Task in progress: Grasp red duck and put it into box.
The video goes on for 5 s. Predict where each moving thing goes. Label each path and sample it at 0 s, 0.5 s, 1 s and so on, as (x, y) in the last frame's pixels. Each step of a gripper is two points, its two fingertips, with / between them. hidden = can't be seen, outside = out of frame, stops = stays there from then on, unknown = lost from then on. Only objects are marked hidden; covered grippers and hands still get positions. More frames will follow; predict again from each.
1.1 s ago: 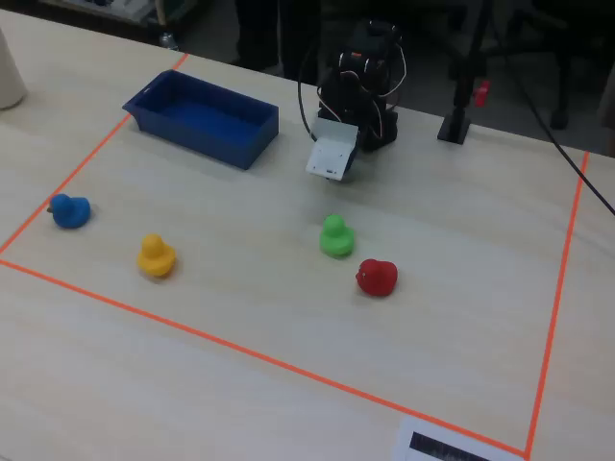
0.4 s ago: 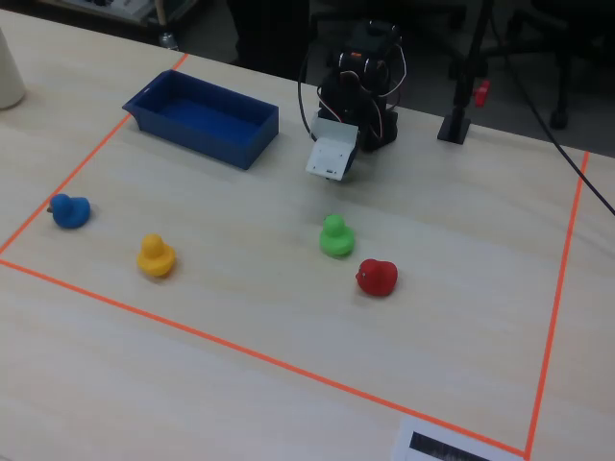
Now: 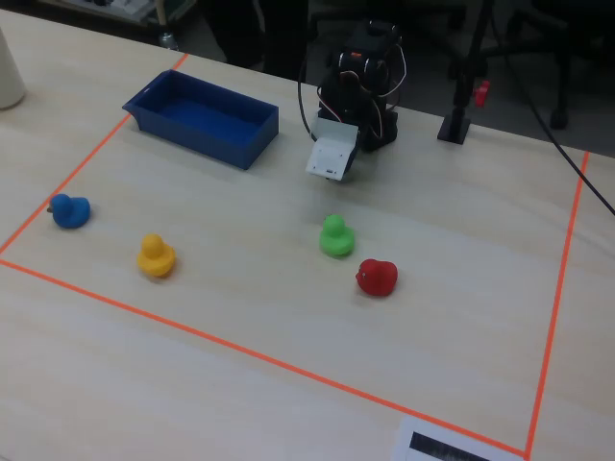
red duck: (377, 278) (377, 278) (377, 278) (377, 278) (377, 278) (377, 278) (377, 278) (376, 277) (374, 277) (372, 276) (353, 271)
black robot gripper: (328, 180)/(333, 181) (328, 180)/(333, 181) (328, 180)/(333, 181) (331, 184)/(339, 185) (354, 192)/(384, 192) (361, 234)/(404, 230) (353, 268)/(402, 263) (338, 275)/(386, 274) (347, 270)/(393, 269) (344, 275)/(383, 277) (333, 272)/(355, 276)

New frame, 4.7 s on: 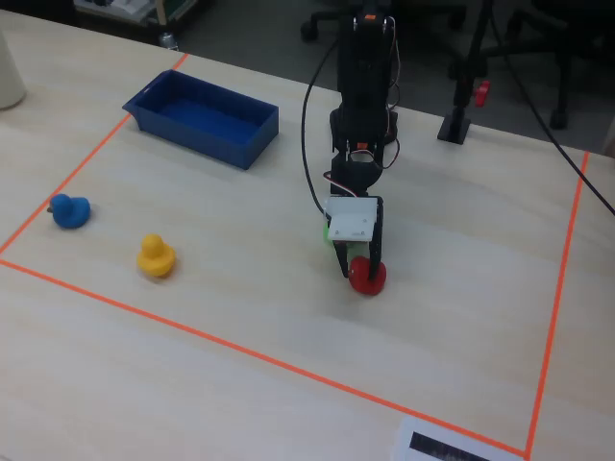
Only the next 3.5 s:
red duck: (367, 276) (344, 268) (227, 135) (162, 64) (174, 88) (184, 98) (190, 104) (191, 104)
black robot gripper: (346, 277)/(371, 280) (324, 269)/(344, 274) (221, 128)/(223, 139) (164, 54)/(156, 68) (177, 79)/(169, 92) (174, 83)/(166, 95) (201, 99)/(196, 108) (333, 171)/(344, 172)

